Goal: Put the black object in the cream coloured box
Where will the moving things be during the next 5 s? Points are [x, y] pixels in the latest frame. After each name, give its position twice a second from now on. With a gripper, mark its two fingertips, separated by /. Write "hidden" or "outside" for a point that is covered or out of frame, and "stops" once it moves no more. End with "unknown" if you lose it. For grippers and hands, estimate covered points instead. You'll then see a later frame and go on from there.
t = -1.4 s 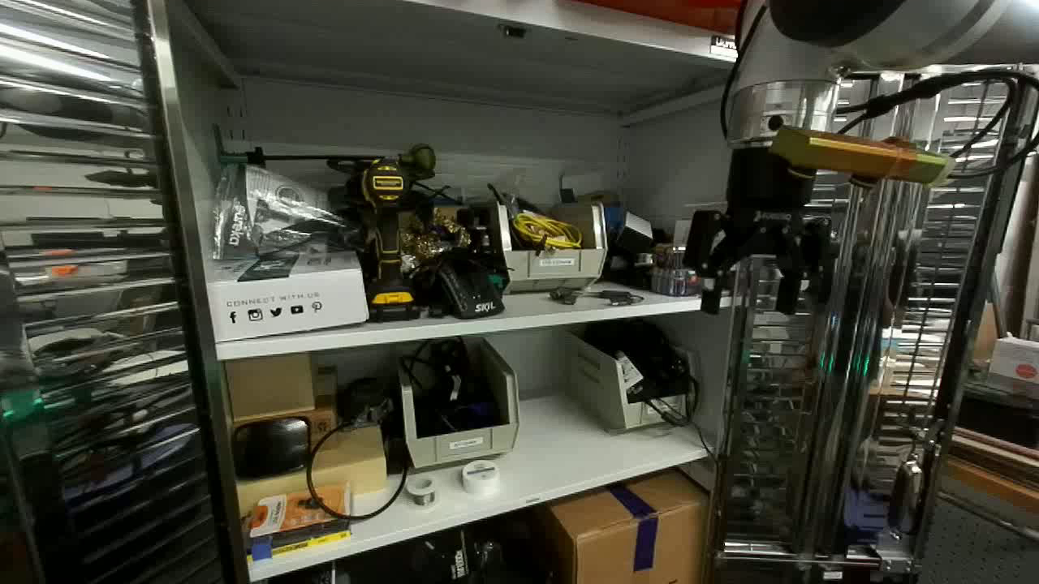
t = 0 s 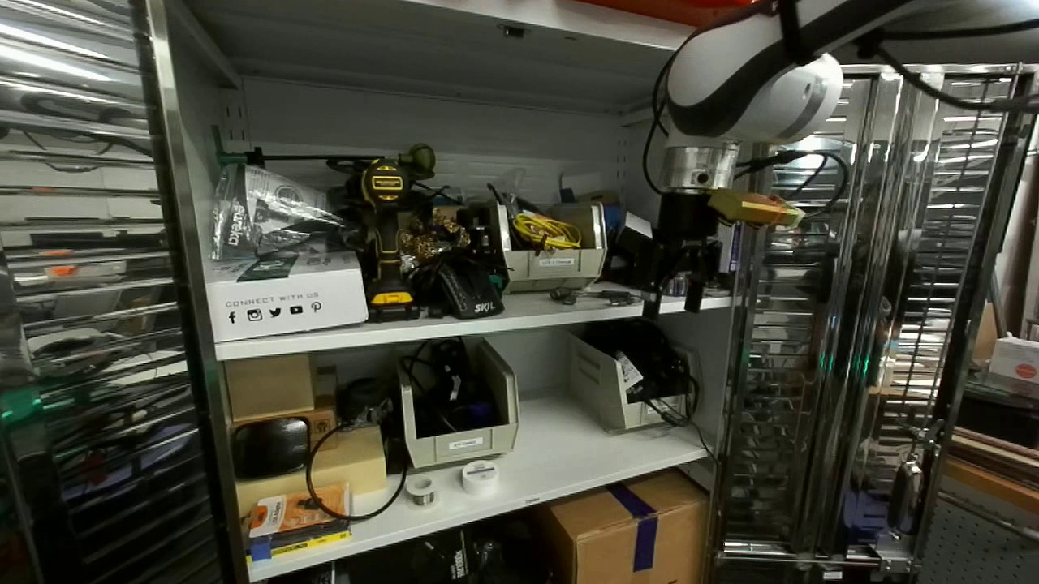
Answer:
black cable with connectors: [597, 297] [597, 297] [597, 297] [597, 297] [597, 297] [599, 298] [592, 299] [585, 300] [575, 303] [580, 288] [590, 245]
gripper: [692, 313]/[653, 320] [642, 279]/[624, 292] [626, 278]/[623, 293] [619, 280]/[618, 296] [614, 295]/[613, 306] [616, 296]/[616, 301] [615, 295]/[615, 300] [601, 286]/[598, 293] [594, 292]/[585, 299] [597, 288]/[584, 293] [626, 252]/[608, 253]

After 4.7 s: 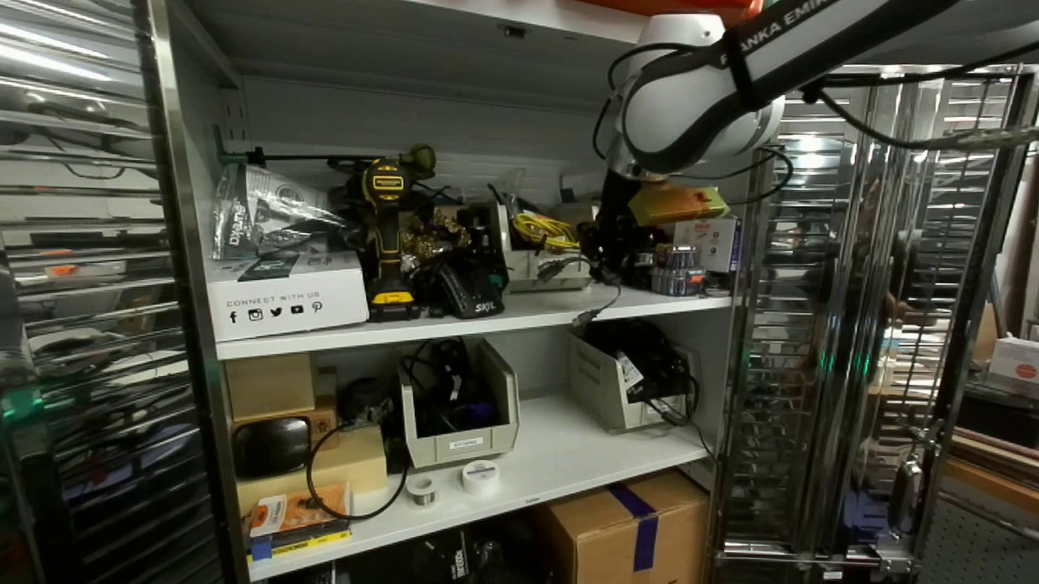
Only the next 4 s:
black cable with connectors: [583, 281] [594, 216] [570, 172] [549, 178] [531, 188] [530, 217] stops
gripper: [610, 274]/[594, 278] [631, 227]/[613, 225] [601, 191]/[584, 185] [574, 176]/[559, 170] [565, 192]/[541, 184] [559, 185]/[519, 168] [576, 191]/[531, 178] [610, 224]/[557, 218] [671, 254]/[608, 246]

